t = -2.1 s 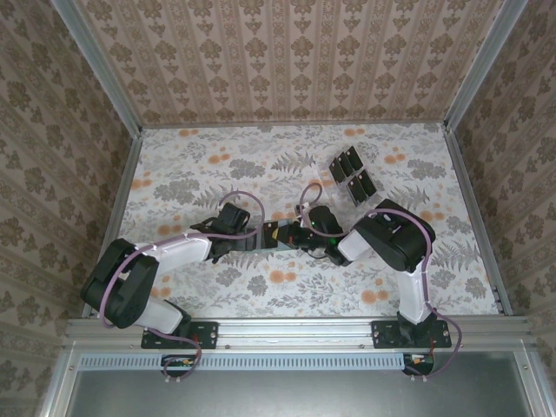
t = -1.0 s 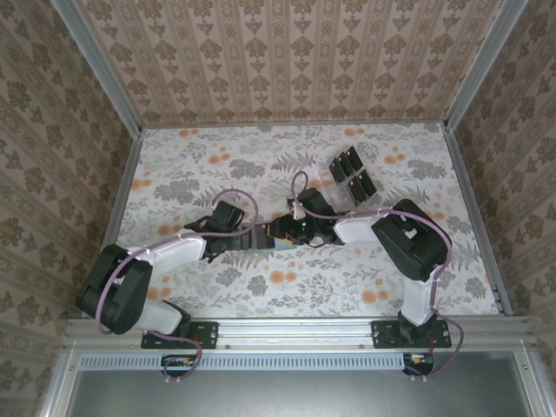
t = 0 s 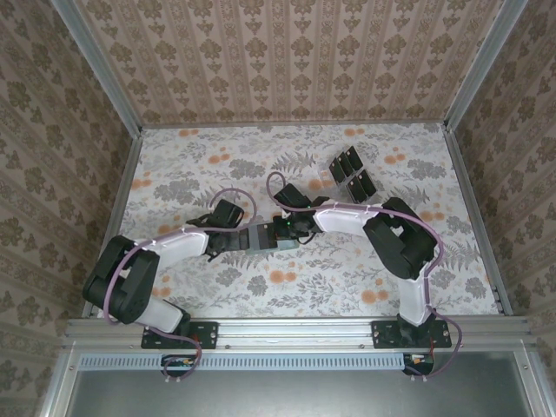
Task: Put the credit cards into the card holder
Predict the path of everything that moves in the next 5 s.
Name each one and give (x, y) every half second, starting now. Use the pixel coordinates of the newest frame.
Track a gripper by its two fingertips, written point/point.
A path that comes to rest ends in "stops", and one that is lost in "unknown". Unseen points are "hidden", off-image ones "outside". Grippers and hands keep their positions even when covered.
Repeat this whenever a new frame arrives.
robot's left gripper: (211, 241)/(240, 239) (211, 241)/(241, 239) (212, 241)/(241, 239) (212, 240)/(241, 239) (208, 232)/(238, 228) (207, 232)/(236, 229) (207, 232)/(237, 229) (209, 234)/(239, 231) (210, 234)/(240, 231) (214, 232)/(244, 229) (227, 239)/(256, 241)
robot's right gripper: (278, 234)/(278, 234) (273, 235)/(274, 235) (268, 234)/(268, 234) (265, 232)/(270, 232) (268, 228)/(271, 227) (268, 232)/(270, 232) (263, 231)/(269, 231) (265, 226)/(277, 224) (270, 228)/(284, 225) (263, 226)/(276, 227) (259, 224)/(271, 228)

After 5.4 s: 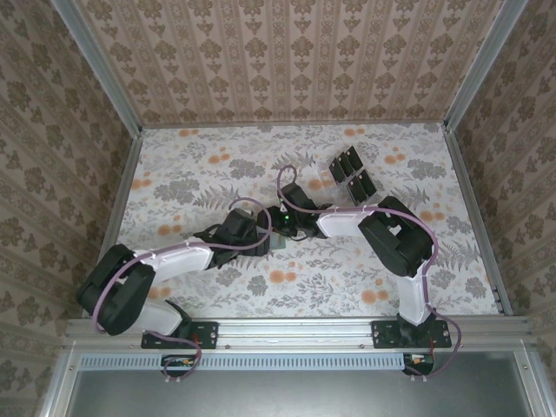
robot's left gripper: (234, 238)/(263, 240) (231, 238)/(260, 240) (231, 238)/(260, 239) (231, 238)/(260, 239) (228, 239)/(257, 240) (220, 233)/(250, 231) (208, 232)/(238, 228) (205, 235)/(234, 230) (206, 238)/(236, 234) (210, 229)/(240, 225) (211, 231)/(240, 227)
robot's right gripper: (259, 223)/(270, 228) (267, 225)/(279, 230) (269, 226)/(281, 230) (269, 227)/(281, 231) (263, 224)/(275, 228) (257, 223)/(269, 227) (245, 222)/(257, 225) (236, 223)/(249, 226) (249, 208)/(262, 210) (315, 175)/(326, 175) (329, 168)/(339, 165)

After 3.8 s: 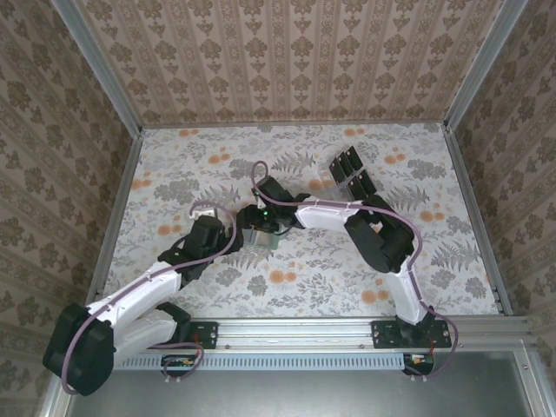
black credit card: (337, 171) (337, 171) (337, 171) (337, 171) (336, 172) (334, 172) (330, 173) (326, 171) (309, 177) (267, 220) (266, 233)
robot's left gripper: (205, 236)/(235, 232) (210, 231)/(239, 226) (211, 230)/(240, 226) (211, 231)/(240, 227) (211, 232)/(240, 228) (211, 232)/(240, 228) (211, 232)/(240, 228) (211, 232)/(240, 228) (209, 231)/(239, 227) (199, 225)/(229, 219) (198, 224)/(228, 218)
robot's right gripper: (239, 223)/(252, 226) (295, 178)/(309, 178) (326, 171)/(336, 169) (334, 171)/(343, 168) (335, 171)/(343, 168) (334, 170)/(339, 168) (334, 167)/(335, 167) (332, 165)/(333, 165) (312, 168)/(313, 168) (262, 218)/(263, 218) (273, 234)/(274, 234)

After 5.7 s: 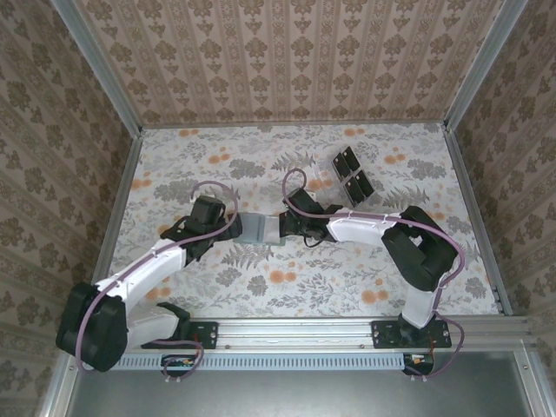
black credit card: (283, 226) (289, 222) (291, 221) (288, 220) (269, 219) (269, 225) (267, 222) (266, 223) (265, 225) stops
robot's left gripper: (203, 226)/(233, 221) (216, 223)/(245, 221) (217, 226)/(246, 225) (213, 228)/(242, 227) stops
robot's right gripper: (293, 223)/(294, 223) (299, 219)/(299, 219) (300, 220)/(301, 220) (294, 214)/(295, 214) (270, 222)/(270, 222) (275, 226)/(275, 226) (272, 224)/(273, 224) (271, 225)/(272, 225) (270, 226)/(270, 226) (268, 229)/(268, 230) (269, 231)/(269, 231)

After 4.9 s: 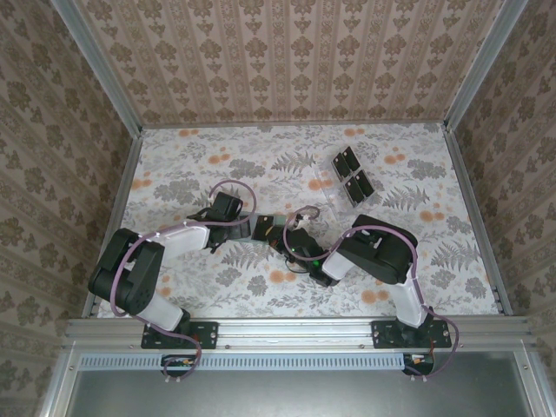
green card holder: (259, 228) (258, 228) (257, 228) (262, 227) (269, 226) stops
robot's right gripper: (269, 231)/(269, 231) (266, 230)/(266, 231) (258, 228)/(259, 228) (253, 218)/(265, 227) (261, 218)/(276, 224) (269, 217)/(276, 217) (278, 220)/(279, 220) (276, 220)/(276, 220) (268, 220)/(268, 220) (271, 217)/(272, 217) (274, 218)/(275, 218)

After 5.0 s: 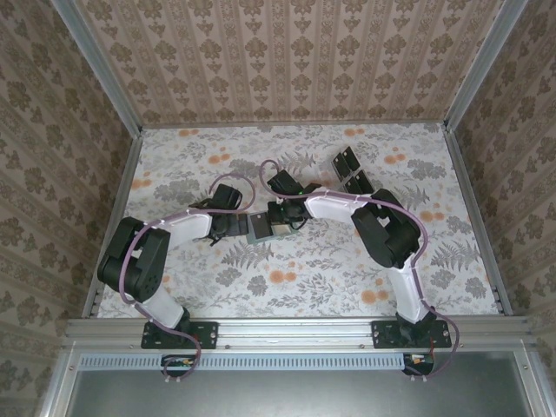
robot's left gripper: (210, 229)/(239, 226) (210, 229)/(239, 226) (210, 229)/(239, 226) (209, 225)/(238, 222) (213, 228)/(242, 224) (220, 226)/(247, 221) (231, 221)/(257, 217) (235, 222)/(259, 217) (258, 210)/(281, 208) (285, 216)/(307, 216) (303, 214)/(321, 217)
robot's right gripper: (274, 218)/(275, 218) (268, 219)/(269, 219) (264, 222)/(265, 222) (256, 216)/(270, 215) (286, 219)/(303, 217) (300, 220)/(301, 220) (300, 224)/(301, 224) (299, 225)/(299, 225) (298, 224)/(299, 224) (305, 224)/(314, 225) (316, 223)/(325, 225)

